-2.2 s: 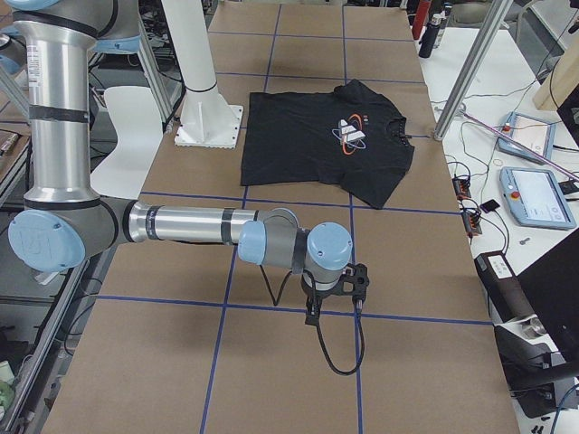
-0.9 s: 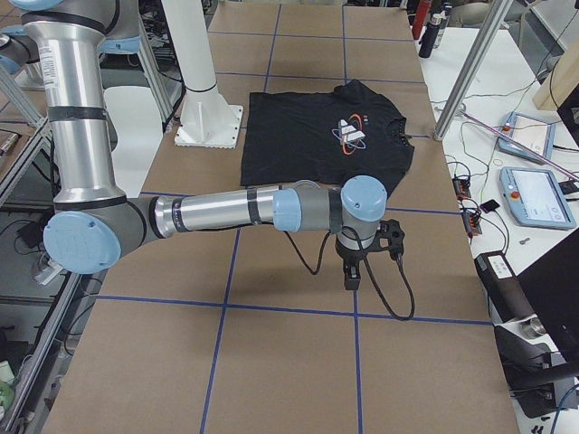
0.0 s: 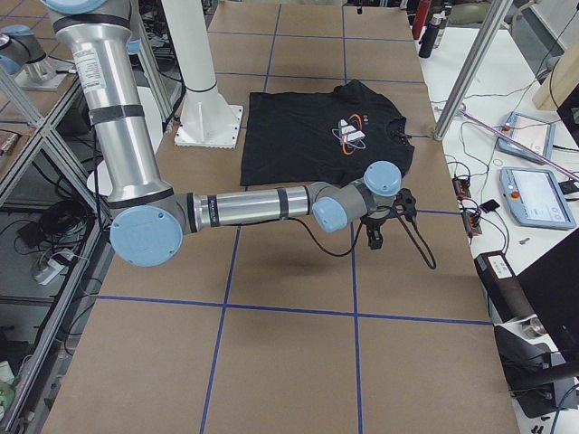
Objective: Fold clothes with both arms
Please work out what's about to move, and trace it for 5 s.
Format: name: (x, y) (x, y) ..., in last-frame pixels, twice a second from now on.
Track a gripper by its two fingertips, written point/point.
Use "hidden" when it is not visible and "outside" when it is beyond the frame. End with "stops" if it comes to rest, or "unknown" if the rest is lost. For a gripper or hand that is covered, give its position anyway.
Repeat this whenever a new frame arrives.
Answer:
robot's left gripper: (364, 7)/(357, 14) (367, 12)/(362, 19) (368, 14)/(365, 19) (368, 15)/(365, 20) (368, 15)/(365, 20) (368, 15)/(365, 20) (369, 15)/(365, 20) (368, 15)/(364, 21) (367, 16)/(364, 21) (368, 17)/(365, 22) (366, 39)/(364, 44)
robot's right gripper: (364, 218)/(370, 244) (374, 194)/(384, 216) (376, 186)/(385, 205) (374, 194)/(382, 211) (374, 198)/(381, 212) (378, 204)/(378, 205) (379, 184)/(379, 185) (377, 150)/(377, 150) (376, 134)/(376, 134) (374, 131)/(376, 138) (369, 121)/(373, 138)

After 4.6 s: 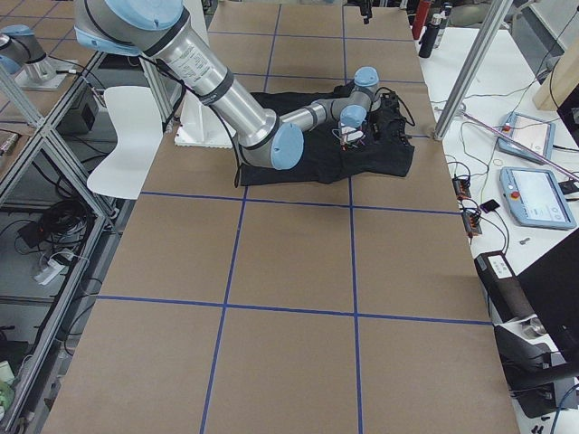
robot's left gripper: (368, 18)/(365, 24) (365, 46)/(363, 51) (363, 70)/(363, 76) (360, 77)/(359, 83) (359, 78)/(358, 84) (358, 79)/(358, 85) (359, 80)/(358, 84) (358, 82)/(358, 83) (359, 81)/(359, 81) (361, 78)/(361, 78) (373, 92)/(373, 92)
robot's right gripper: (373, 129)/(376, 139) (368, 121)/(372, 138) (365, 121)/(367, 140) (365, 122)/(367, 141) (365, 122)/(367, 141) (365, 122)/(367, 141) (365, 122)/(367, 141) (365, 123)/(368, 142) (366, 123)/(368, 142) (367, 125)/(368, 144) (364, 134)/(365, 154)

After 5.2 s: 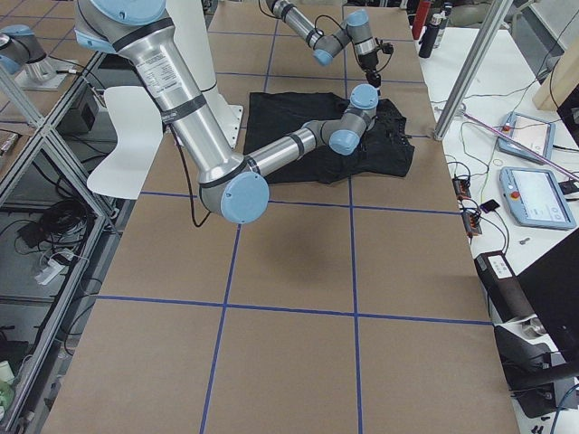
robot's left gripper: (377, 96)/(377, 96) (376, 103)/(377, 103) (373, 99)/(378, 100) (352, 85)/(357, 84) (326, 63)/(329, 62) (318, 54)/(321, 52) stops
robot's right gripper: (360, 136)/(361, 157) (355, 140)/(356, 161) (354, 139)/(355, 160) (343, 134)/(340, 156) (300, 146)/(296, 168) (267, 158)/(263, 179) (250, 164)/(247, 184) (247, 170)/(243, 189) (245, 172)/(242, 188) stops

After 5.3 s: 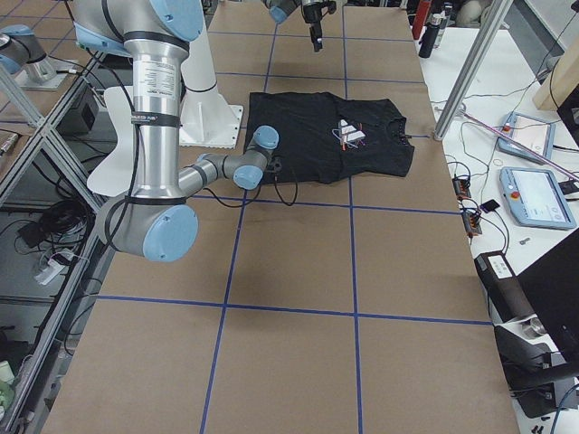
robot's left gripper: (316, 53)/(319, 50) (317, 53)/(319, 50) (317, 53)/(319, 50) (316, 53)/(319, 50) (293, 62)/(295, 61) (264, 79)/(267, 81) (256, 84)/(259, 87) (254, 88)/(257, 92) (253, 91)/(256, 96) stops
robot's right gripper: (243, 175)/(241, 187) (242, 177)/(241, 187) (242, 179)/(241, 184) (242, 178)/(242, 179) (251, 166)/(250, 166) (256, 158)/(256, 158) (258, 156)/(258, 157) stops

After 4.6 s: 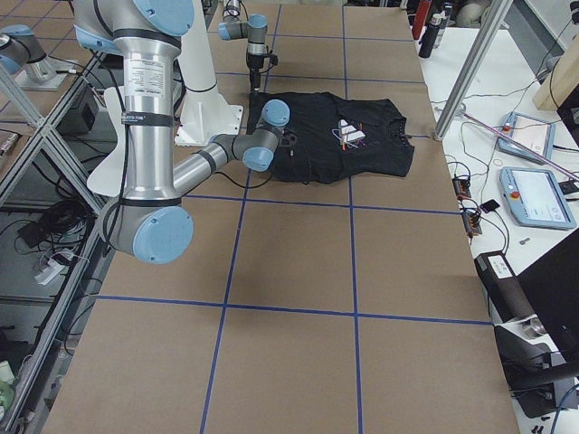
black printed T-shirt: (326, 137) (326, 137) (326, 137) (326, 137) (325, 137) (323, 136) (320, 135) (315, 133) (306, 131) (304, 130) (317, 131)
robot's left gripper: (252, 93)/(255, 96) (252, 94)/(254, 97) (252, 97)/(254, 101) (253, 98)/(254, 100) (254, 98)/(254, 99) (255, 98)/(255, 98) (253, 83)/(254, 83) (247, 74)/(247, 74) (233, 71)/(233, 71) (251, 61)/(251, 61) (284, 67)/(284, 67)
robot's right gripper: (259, 154)/(259, 154) (260, 153)/(260, 153) (260, 153)/(260, 153) (260, 153)/(260, 153) (260, 153)/(260, 153) (260, 152)/(260, 153) (255, 148)/(255, 149) (238, 149)/(238, 149) (220, 149)/(220, 150) (252, 146)/(252, 147) (290, 147)/(289, 147)

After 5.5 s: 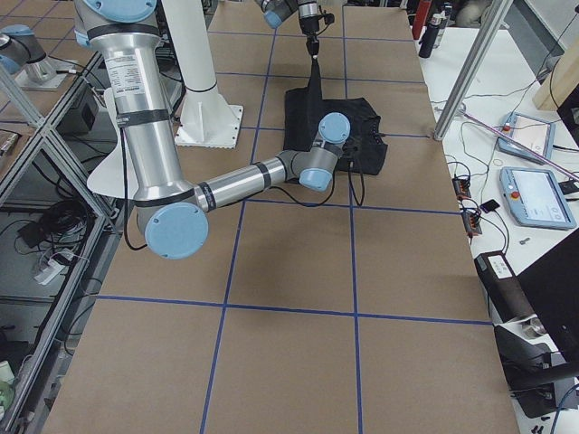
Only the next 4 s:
robot's left gripper: (314, 66)/(314, 66) (333, 68)/(333, 68) (342, 63)/(343, 63) (350, 70)/(351, 70) (347, 77)/(347, 77) (347, 79)/(347, 79) (352, 77)/(352, 77) stops
robot's right gripper: (321, 152)/(321, 153) (341, 154)/(341, 155) (356, 156)/(355, 157) (362, 155)/(362, 156) (359, 155)/(358, 156) (361, 160)/(361, 161) (365, 166)/(365, 167) (370, 164)/(370, 164) (372, 160)/(372, 160)

